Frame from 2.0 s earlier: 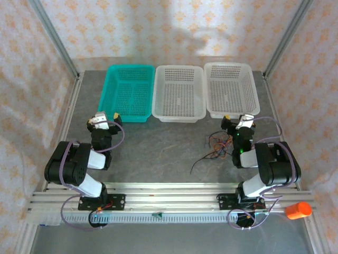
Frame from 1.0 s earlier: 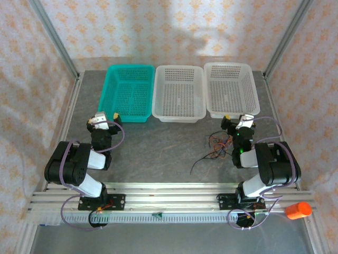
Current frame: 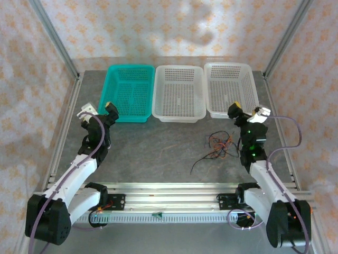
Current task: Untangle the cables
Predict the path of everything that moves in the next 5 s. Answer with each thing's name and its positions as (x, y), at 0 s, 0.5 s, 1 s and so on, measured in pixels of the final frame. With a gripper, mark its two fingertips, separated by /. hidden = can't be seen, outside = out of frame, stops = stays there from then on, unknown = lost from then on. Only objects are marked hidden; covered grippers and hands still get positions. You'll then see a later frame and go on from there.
robot's left gripper: (91, 115)/(108, 104) (108, 115)/(126, 107) (159, 121)/(177, 124) (186, 142)/(201, 151) (191, 156)/(202, 163) (194, 161)/(200, 166) (198, 164)/(198, 164) (202, 155)/(202, 155) (203, 153)/(203, 153) (203, 154)/(203, 154) (203, 151)/(203, 151)
robot's right gripper: (237, 103)/(253, 110) (238, 102)/(252, 114) (225, 124)/(239, 132) (229, 125)/(241, 132) (233, 119)/(243, 127) (233, 123)/(243, 131) (233, 125)/(243, 135) (224, 130)/(235, 142) (212, 141)/(218, 150) (208, 143)/(212, 151) (209, 142)/(213, 149)

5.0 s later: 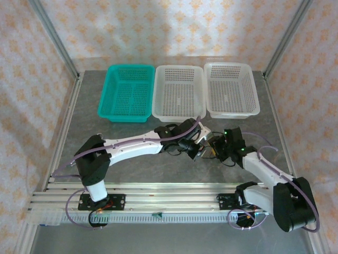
black cable: (212, 146) (211, 143) (210, 137) (207, 127) (200, 113) (187, 95) (190, 93) (194, 90) (201, 94) (204, 96) (204, 101)
robot's left gripper: (203, 151)/(203, 151) (206, 146)/(206, 146) (202, 131)/(202, 131) (198, 117)/(198, 117) (187, 98)/(187, 98) (167, 79)/(167, 79) (174, 77)/(174, 77) (184, 77)/(184, 77) (190, 84)/(190, 84) stops
robot's right gripper: (209, 142)/(213, 149) (214, 141)/(217, 147) (217, 142)/(220, 147) (217, 142)/(221, 148) (217, 142)/(221, 148) (218, 142)/(221, 148) (221, 127)/(229, 139) (236, 105)/(252, 118) (213, 99)/(230, 94) (201, 101)/(209, 94) (204, 96)/(205, 96)

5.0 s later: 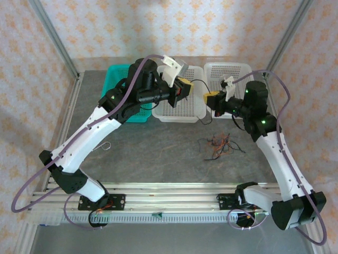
black cable: (204, 101) (216, 88) (218, 74) (196, 69) (185, 77) (180, 97) (178, 98) stops
robot's left gripper: (192, 85)/(192, 85) (183, 78)/(194, 86) (157, 84)/(177, 87) (134, 96)/(153, 91) (135, 98)/(153, 93) (130, 96)/(145, 89) (130, 100)/(145, 92) (138, 103)/(156, 98) (157, 106)/(173, 105) (183, 130)/(196, 132) (210, 138)/(222, 143)
robot's right gripper: (204, 96)/(204, 96) (219, 88)/(219, 88) (224, 77)/(225, 77) (201, 69)/(201, 69) (189, 76)/(189, 76) (183, 94)/(184, 94) (178, 91)/(186, 93) (176, 88)/(193, 91) (192, 99)/(210, 103) (217, 121)/(227, 128) (243, 136)/(248, 144)

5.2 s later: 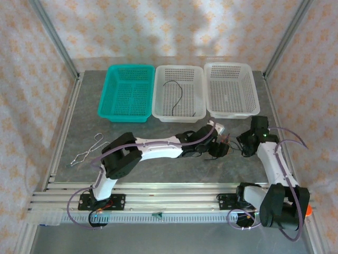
black cable: (225, 149) (225, 149) (225, 149) (225, 149) (225, 149) (226, 148) (228, 145) (230, 143) (227, 141) (227, 136) (226, 130)
robot's left gripper: (215, 141)/(226, 147) (217, 145)/(226, 150) (217, 145)/(226, 150) (217, 145)/(226, 150) (216, 146)/(224, 151) (213, 145)/(223, 150) (211, 145)/(222, 151) (203, 144)/(219, 151) (212, 130)/(229, 137) (213, 132)/(230, 139) (210, 127)/(226, 132)
robot's right gripper: (241, 140)/(245, 148) (236, 141)/(239, 148) (241, 142)/(246, 152) (235, 140)/(239, 153) (234, 148)/(236, 155) (235, 148)/(236, 150) (241, 131)/(241, 131) (239, 126)/(239, 126) (231, 126)/(231, 126) (230, 124)/(230, 124) (233, 112)/(233, 112)

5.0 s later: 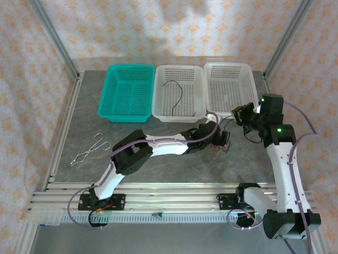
black cable: (226, 130) (236, 105) (240, 96) (231, 91) (219, 86) (201, 88) (190, 91) (188, 89) (186, 87) (184, 86) (186, 80)
robot's left gripper: (211, 127)/(226, 133) (205, 132)/(221, 138) (202, 133)/(219, 139) (188, 107)/(207, 113) (159, 91)/(178, 95) (175, 87)/(188, 103) (182, 83)/(190, 97) (188, 88)/(190, 91) (188, 89)/(188, 89) (181, 81)/(181, 81) (182, 64)/(182, 64)
robot's right gripper: (232, 112)/(233, 112) (240, 95)/(240, 95) (244, 85)/(244, 85) (243, 80)/(243, 80) (228, 76)/(229, 76) (201, 76)/(201, 76) (192, 81)/(192, 81) (191, 82)/(191, 82) (191, 82)/(191, 82) (201, 71)/(209, 75) (222, 83)/(233, 88)

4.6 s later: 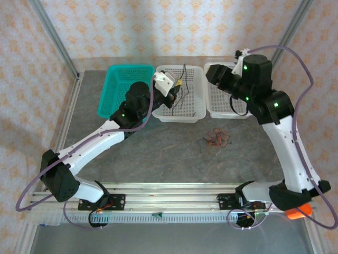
black cable: (184, 85) (187, 78) (190, 86) (188, 92) (185, 96) (182, 99) stops
robot's left gripper: (180, 80)/(180, 80) (183, 64)/(183, 64) (189, 79)/(189, 79) (186, 83)/(186, 83) (182, 90)/(186, 91) (173, 81)/(190, 83) (172, 93)/(191, 97) (168, 121)/(183, 120) (166, 127)/(182, 125) (169, 125)/(185, 123) (173, 125)/(189, 123)
robot's right gripper: (209, 71)/(218, 75) (222, 85)/(233, 91) (225, 87)/(236, 92) (223, 92)/(235, 99) (220, 109)/(232, 117) (226, 116)/(237, 124) (225, 127)/(232, 131) (216, 137)/(220, 138) (216, 143)/(220, 144) (216, 141)/(218, 142) (218, 135)/(218, 135)

